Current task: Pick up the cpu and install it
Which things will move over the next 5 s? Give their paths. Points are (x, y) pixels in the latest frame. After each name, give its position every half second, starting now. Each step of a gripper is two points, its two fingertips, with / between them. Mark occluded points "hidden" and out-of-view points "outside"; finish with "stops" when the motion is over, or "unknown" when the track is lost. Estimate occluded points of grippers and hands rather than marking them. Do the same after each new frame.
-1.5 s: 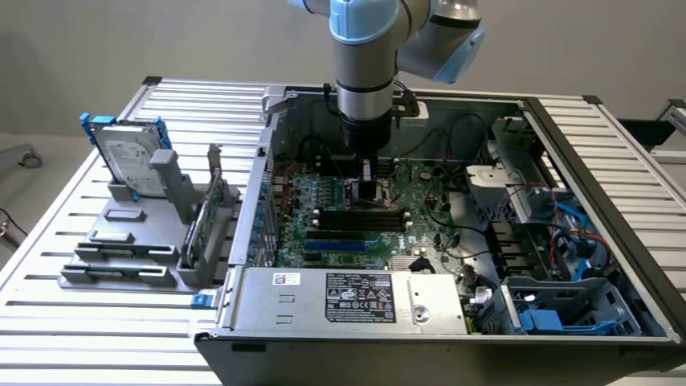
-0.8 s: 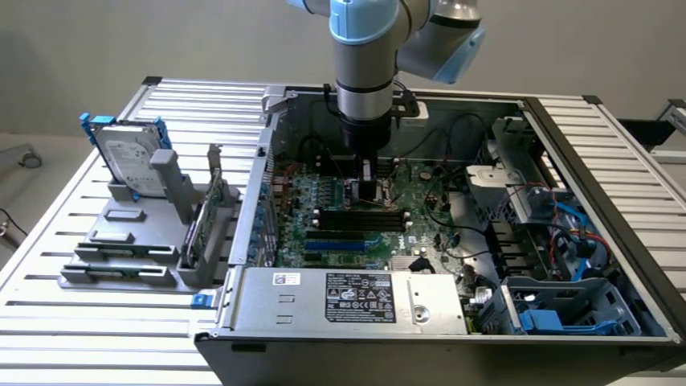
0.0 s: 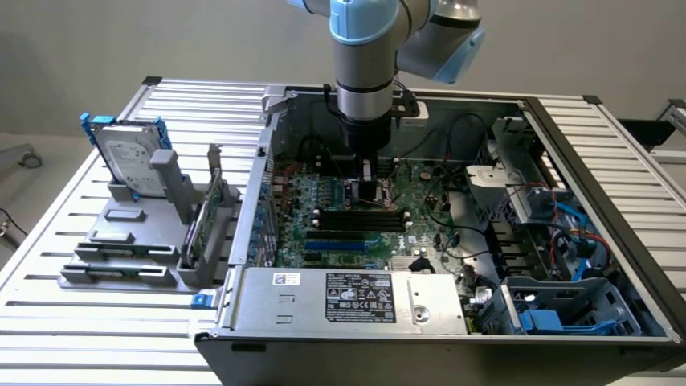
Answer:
gripper: (367, 203)/(366, 184) (367, 203)/(366, 184) (367, 203)/(366, 183) (367, 204)/(366, 182) (368, 202)/(366, 180) (367, 200)/(365, 178) (364, 196)/(363, 178) (358, 190)/(357, 182) (350, 184)/(350, 184) (344, 183)/(344, 183) (343, 183)/(343, 183)

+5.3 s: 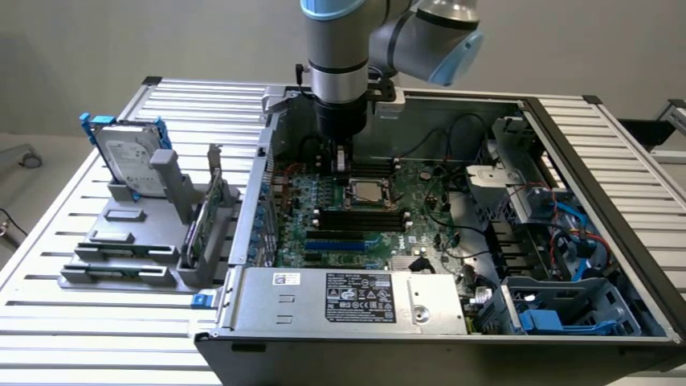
gripper: (343, 183)/(343, 183) (343, 183)/(343, 183) (347, 179)/(347, 179) (353, 174)/(353, 173) (363, 174)/(363, 173) (377, 175)/(377, 175) (391, 173)/(391, 173) (406, 168)/(406, 168) (420, 167)/(420, 167) (434, 167)/(434, 166) (437, 170)/(437, 170)

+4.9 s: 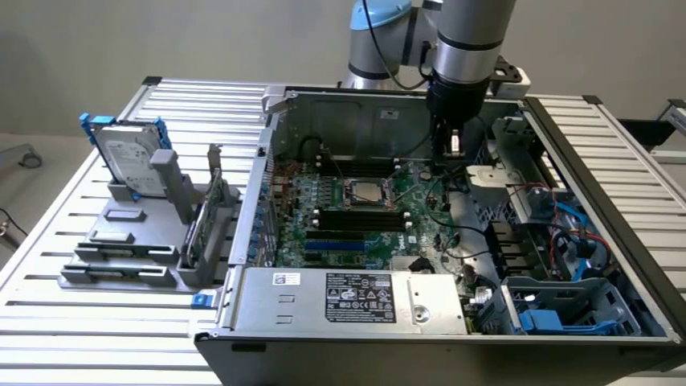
metal CPU socket load plate: (403, 182) (403, 182) (402, 182) (401, 181) (399, 181) (397, 180) (393, 179) (378, 185) (369, 190) stops
gripper: (437, 169)/(437, 169) (436, 170)/(436, 170) (434, 171)/(434, 171) (431, 171)/(431, 171) (423, 171)/(423, 171) (415, 171)/(415, 170) (405, 170)/(405, 170) (394, 169)/(394, 169) (382, 167)/(382, 167) (372, 166)/(372, 166) (362, 166)/(362, 166)

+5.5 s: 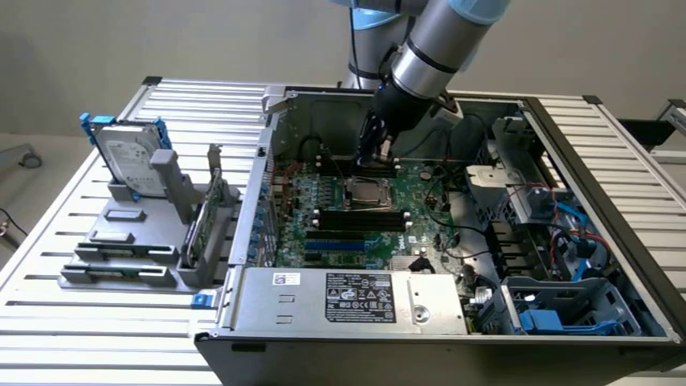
gripper: (356, 170)/(356, 169) (353, 174)/(353, 174) (351, 179)/(351, 179) (349, 183)/(349, 183) (349, 186)/(349, 185) (348, 187)/(348, 187) (347, 189)/(347, 188) (347, 189)/(347, 189) (347, 187)/(347, 187) (344, 185)/(344, 185) (340, 183)/(340, 182)

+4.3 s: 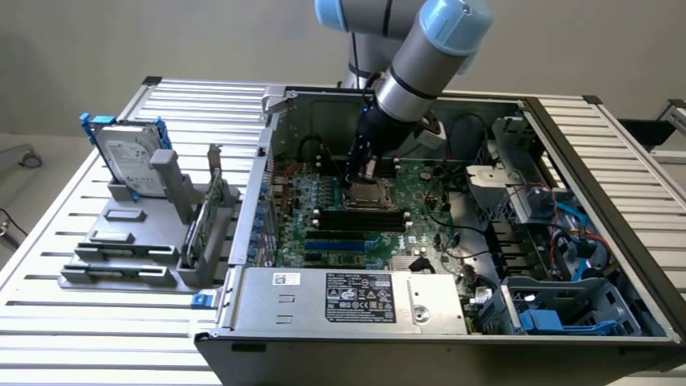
gripper: (346, 186)/(346, 185) (342, 184)/(342, 183) (338, 182)/(338, 181) (333, 180)/(333, 180) (330, 180)/(330, 180) (330, 180)/(330, 180) (330, 180)/(330, 180) (329, 180)/(329, 180) (324, 178)/(324, 178) (321, 173)/(321, 173) (319, 170)/(320, 170)

